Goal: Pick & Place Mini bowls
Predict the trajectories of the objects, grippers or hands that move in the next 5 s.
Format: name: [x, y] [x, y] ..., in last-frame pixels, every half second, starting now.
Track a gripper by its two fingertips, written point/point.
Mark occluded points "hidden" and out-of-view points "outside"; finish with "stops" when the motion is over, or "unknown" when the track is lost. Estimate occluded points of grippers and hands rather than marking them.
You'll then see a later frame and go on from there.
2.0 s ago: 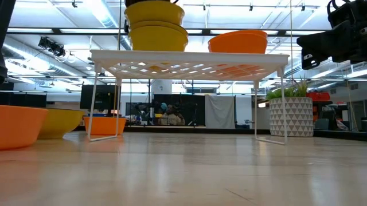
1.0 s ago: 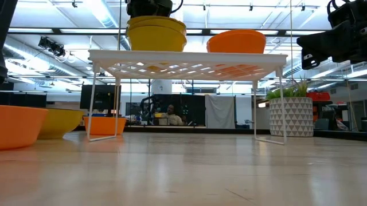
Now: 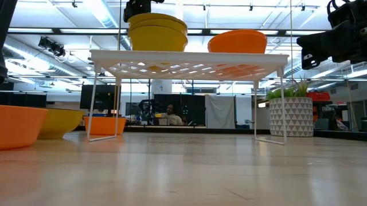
robot's left gripper: [146, 26]/[149, 13] [140, 39]/[144, 29] [126, 64]/[132, 57] [112, 86]/[120, 82] [91, 103]/[101, 100] [83, 106]/[94, 105] [84, 116]/[96, 114] [80, 122]/[92, 121] [82, 122]/[89, 121] [85, 121]/[86, 121] [85, 120]/[86, 120]

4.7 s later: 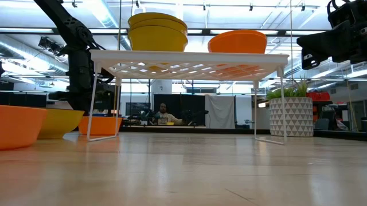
orange mini bowl: [100, 126] [104, 118] [117, 95] [132, 70] [139, 62] [139, 60] [149, 38] [161, 20] [176, 15] [183, 19] [190, 15]
robot's left gripper: [85, 121]/[86, 121] [91, 113]/[91, 113] [105, 90]/[105, 90] [123, 68]/[123, 68] [127, 59]/[127, 59] [126, 60]/[126, 60] [144, 48]/[144, 48] [156, 21]/[156, 21] [166, 14]/[166, 14] [177, 15]/[177, 15] [169, 14]/[169, 14]

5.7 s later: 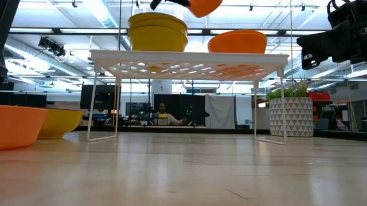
orange mini bowl: [202, 1] hidden [231, 9] [231, 16] [230, 24] [231, 24] [232, 22] [233, 20] [234, 18] [234, 31] [233, 43]
robot's left gripper: [191, 3]/[191, 3] outside [213, 11]/[213, 11] [216, 29]/[216, 29] [213, 38]/[214, 38] [213, 40]/[213, 40] [216, 34]/[216, 34] [218, 33]/[218, 32] [219, 32]/[219, 31] [217, 35]/[220, 29] [224, 26]/[227, 18]

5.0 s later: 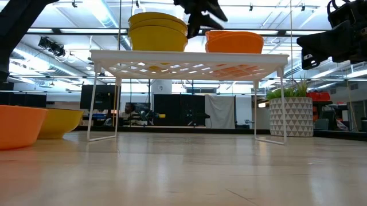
orange mini bowl: [233, 43] [233, 43] [233, 43] [233, 43] [231, 45] [231, 45] [231, 45] [231, 45] [228, 34] [227, 28] [227, 36]
robot's left gripper: [224, 26]/[227, 18] outside [227, 14]/[227, 13] [221, 28]/[221, 28] [221, 30]/[221, 30] [219, 28]/[220, 25] [216, 41]/[221, 31] [218, 44]/[221, 38] [219, 42]/[219, 41] [218, 42]/[218, 41] [218, 43]/[220, 39]

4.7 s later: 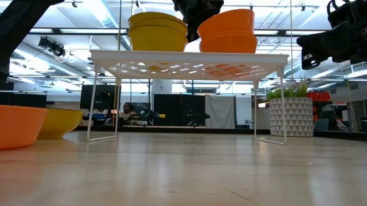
orange mini bowl: [227, 28] [228, 42] stops
robot's left gripper: [219, 42]/[219, 41] [218, 44]/[222, 37] [224, 20]/[226, 13] [225, 24]/[226, 24] [225, 24]/[225, 24] outside [227, 15]/[227, 15] [223, 29]/[223, 29] [218, 39]/[218, 39] [214, 23]/[214, 23] outside

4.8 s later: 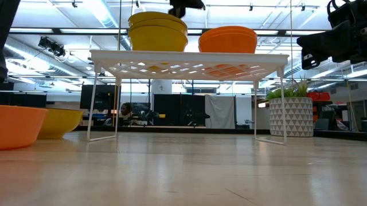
robot's left gripper: [203, 3]/[203, 3] outside [147, 18]/[148, 7] [108, 49]/[109, 38] [84, 75]/[80, 67] [74, 92]/[56, 88] [74, 102]/[61, 97] [78, 108]/[69, 104] [72, 113]/[65, 109] [70, 115]/[65, 113] [68, 115]/[67, 114]

